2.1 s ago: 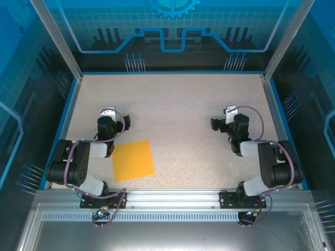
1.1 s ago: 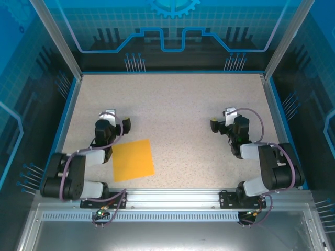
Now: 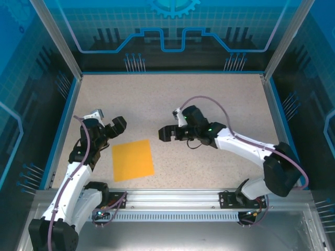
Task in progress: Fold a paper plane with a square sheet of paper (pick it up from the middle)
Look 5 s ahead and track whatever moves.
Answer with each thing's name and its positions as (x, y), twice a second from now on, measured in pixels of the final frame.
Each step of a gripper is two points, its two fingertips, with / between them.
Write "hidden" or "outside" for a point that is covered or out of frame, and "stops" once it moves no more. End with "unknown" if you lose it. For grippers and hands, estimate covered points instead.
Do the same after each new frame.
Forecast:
orange square paper sheet: (132, 160) (132, 160) (132, 160) (153, 163) (175, 156) (175, 156) (180, 150) (183, 146) (181, 146) (177, 145) (176, 145)
robot's left gripper: (107, 127)/(122, 119) (104, 132)/(119, 123) (100, 136)/(116, 127) (104, 138)/(119, 129) (120, 138)/(133, 130) (126, 141)/(140, 134) (131, 141)/(144, 136) (131, 140)/(144, 135) (131, 140)/(144, 135) (133, 133)/(147, 126) (129, 134)/(143, 128)
robot's right gripper: (160, 135)/(174, 133) (138, 153)/(152, 150) (130, 160)/(143, 157) (149, 155)/(161, 153) (164, 146)/(177, 145) (165, 155)/(177, 153) (169, 148)/(181, 144) (173, 145)/(185, 141) (175, 148)/(188, 148) (165, 146)/(177, 151) (170, 144)/(186, 144)

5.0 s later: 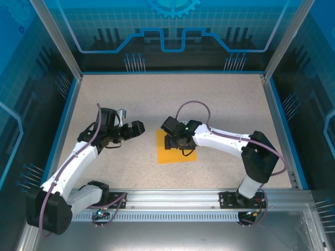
robot's right gripper: (170, 144)/(186, 144) (171, 147)/(189, 147) (162, 147)/(180, 144) (169, 146)/(187, 144) (165, 146)/(182, 144) (165, 146)/(182, 144) (166, 146)/(183, 143) (165, 147)/(182, 145) (168, 146)/(181, 145) (166, 146)/(182, 143) (165, 147)/(183, 144)

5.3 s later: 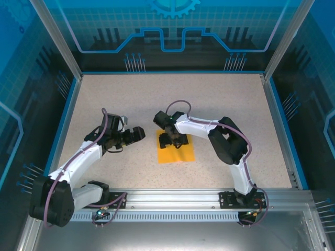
orange square paper sheet: (175, 145) (174, 145) (168, 140) (168, 137) (175, 142) (175, 142) (178, 144) (178, 146) stops
robot's left gripper: (128, 141)/(143, 135) (128, 141)/(143, 135) (128, 140)/(143, 134) (133, 137)/(147, 132) (152, 141)/(164, 136) (169, 140)/(172, 139) (178, 140)/(178, 140) (177, 145)/(177, 144) (176, 144)/(176, 144) (170, 144)/(176, 142) (159, 136)/(168, 134)
robot's right gripper: (166, 147)/(181, 144) (171, 145)/(178, 144) (170, 141)/(174, 141) (173, 137)/(178, 139) (181, 143)/(188, 147) (181, 144)/(188, 147) (184, 141)/(193, 146) (182, 143)/(192, 148) (183, 146)/(192, 151) (183, 149)/(191, 152) (182, 149)/(191, 152)

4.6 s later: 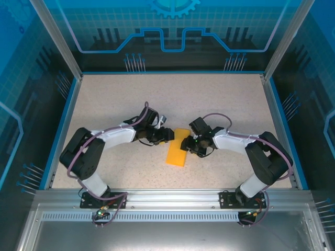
robot's left gripper: (168, 141)/(174, 139) (158, 137)/(167, 135) (159, 137)/(166, 135) (159, 137)/(165, 135) (159, 137)/(165, 136) (159, 138)/(165, 136) (159, 138)/(165, 137) (162, 141)/(165, 140) (167, 141)/(168, 141) stops

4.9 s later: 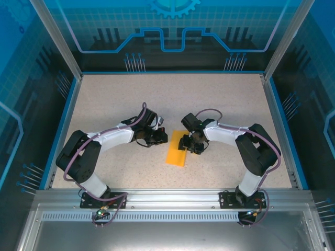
robot's left gripper: (167, 142)/(167, 142) (172, 143)/(172, 143) (174, 144)/(175, 144) (174, 147)/(174, 147) stops
robot's right gripper: (182, 150)/(191, 152) (182, 150)/(192, 152) (182, 150)/(192, 152) (182, 150)/(192, 152) (180, 144)/(189, 146) (178, 147)/(180, 147) (181, 151)/(183, 151) (182, 151)/(183, 152) (179, 152)/(181, 152) (180, 155)/(182, 155) (180, 159)/(182, 160)

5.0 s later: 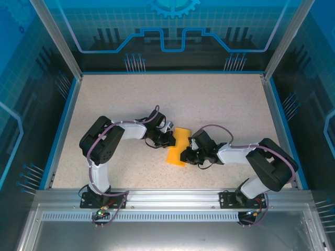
robot's right gripper: (180, 159)/(182, 160) (179, 159)/(181, 159) (179, 160)/(181, 161) (178, 163)/(180, 164) (179, 164)/(181, 165) (185, 152)/(187, 153) (184, 146)/(185, 147) (185, 147)/(186, 148) (186, 143)/(187, 143) (187, 139)/(188, 139) (187, 138)/(188, 139)

